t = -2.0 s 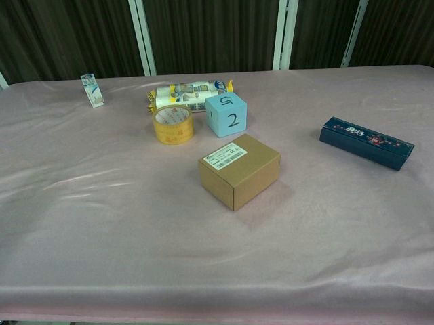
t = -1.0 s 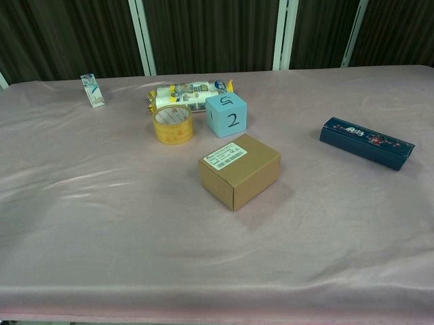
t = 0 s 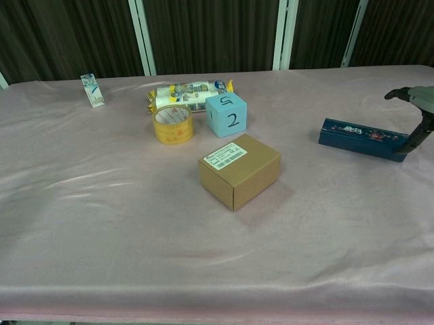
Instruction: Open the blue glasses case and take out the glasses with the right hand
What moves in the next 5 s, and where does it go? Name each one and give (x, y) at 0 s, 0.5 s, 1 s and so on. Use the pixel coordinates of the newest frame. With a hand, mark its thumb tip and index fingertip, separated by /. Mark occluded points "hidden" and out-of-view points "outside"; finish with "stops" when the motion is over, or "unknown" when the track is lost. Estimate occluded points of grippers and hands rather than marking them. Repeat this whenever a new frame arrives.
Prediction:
blue glasses case: (364, 139) (358, 134) (354, 132) (354, 132) (353, 132) (352, 132) (348, 131) (351, 129) (349, 126) stops
right robot hand: (394, 152)/(385, 98) (387, 137)/(373, 86) (393, 128)/(376, 90) (403, 124)/(384, 104) (390, 126)/(372, 109) (383, 127)/(368, 112) (380, 123)/(364, 114) (375, 111)/(365, 108) (374, 108)/(353, 73) (364, 95)/(346, 61) (376, 134)/(352, 114)

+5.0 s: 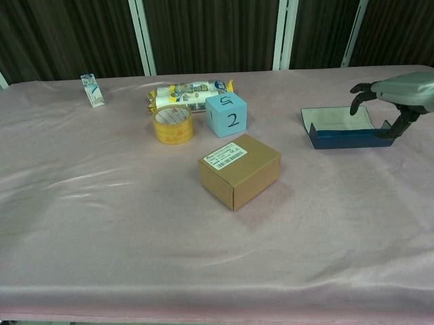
blue glasses case: (348, 128) (348, 129) (336, 133) (338, 159) (374, 174) (396, 175) stops
thin-framed glasses: hidden hidden hidden (351, 158) (373, 162) (385, 162) stops
right robot hand: (376, 134)/(352, 114) (346, 148)/(328, 129) (334, 160)/(315, 139) (400, 199)/(366, 172) (427, 183)/(414, 165) (433, 161)/(428, 144) (433, 138)/(418, 122) (401, 144)/(385, 133) (390, 152)/(377, 143) (391, 152)/(379, 144) (390, 151)/(381, 145)

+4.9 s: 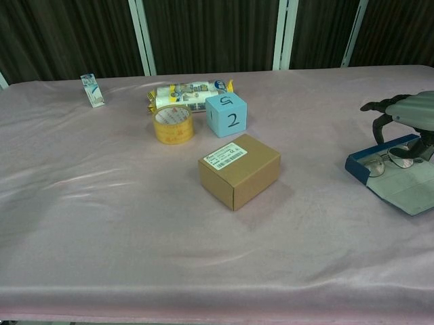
blue glasses case: (399, 173) (397, 173) (389, 160) (380, 151) (374, 149) (381, 143) (393, 136) (389, 137) stops
thin-framed glasses: (387, 160) (386, 160) (378, 144) (369, 136) (379, 162) (392, 190) stops
right robot hand: (390, 151)/(381, 146) (388, 149)/(380, 144) (381, 134)/(375, 128) (372, 123)/(366, 116) (367, 121)/(361, 113) (377, 117)/(370, 108) (390, 117)/(375, 97) (397, 135)/(373, 108) (409, 163)/(388, 147) (398, 185)/(384, 173) (394, 188)/(386, 181)

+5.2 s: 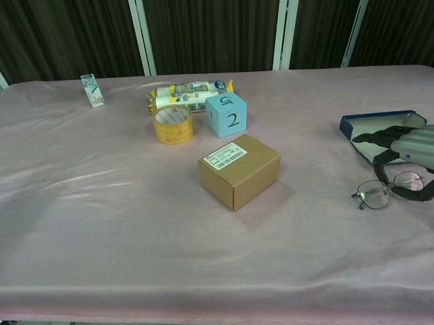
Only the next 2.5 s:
thin-framed glasses: (392, 190) (393, 192) (389, 190) (354, 166) (312, 147) (297, 149)
right robot hand: (392, 190)/(387, 183) (391, 191)/(388, 186) (387, 186)/(383, 183) (354, 163)/(352, 160) (313, 144)/(308, 141) (298, 145)/(291, 142)

